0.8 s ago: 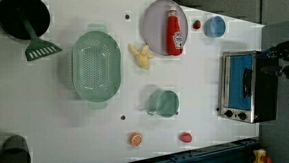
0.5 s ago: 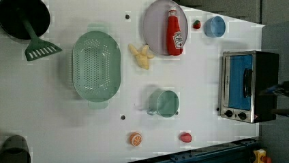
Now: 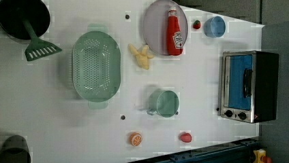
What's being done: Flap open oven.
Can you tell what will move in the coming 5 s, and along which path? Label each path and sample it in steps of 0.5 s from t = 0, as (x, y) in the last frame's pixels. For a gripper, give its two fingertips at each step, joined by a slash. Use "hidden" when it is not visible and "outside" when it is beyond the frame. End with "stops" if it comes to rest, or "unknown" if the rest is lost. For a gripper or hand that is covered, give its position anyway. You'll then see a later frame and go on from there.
blue oven door with black handle: (240, 83) (240, 83) (240, 83) (240, 83) (240, 83) (240, 83) (240, 83) (239, 83) (237, 82) (227, 82) (219, 81)
robot gripper: outside (277, 93)/(279, 99) (275, 98)/(277, 100) (275, 93)/(277, 94) (268, 87)/(270, 89) (250, 87)/(252, 89) (248, 86)/(250, 87) (244, 84)/(247, 86) (237, 83)/(240, 85) (220, 83)/(223, 84) (207, 83)/(210, 85)

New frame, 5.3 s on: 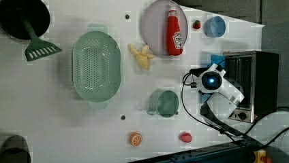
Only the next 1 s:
robot gripper: (203, 84)/(206, 86) (204, 76)/(207, 78) (217, 59)/(220, 62)

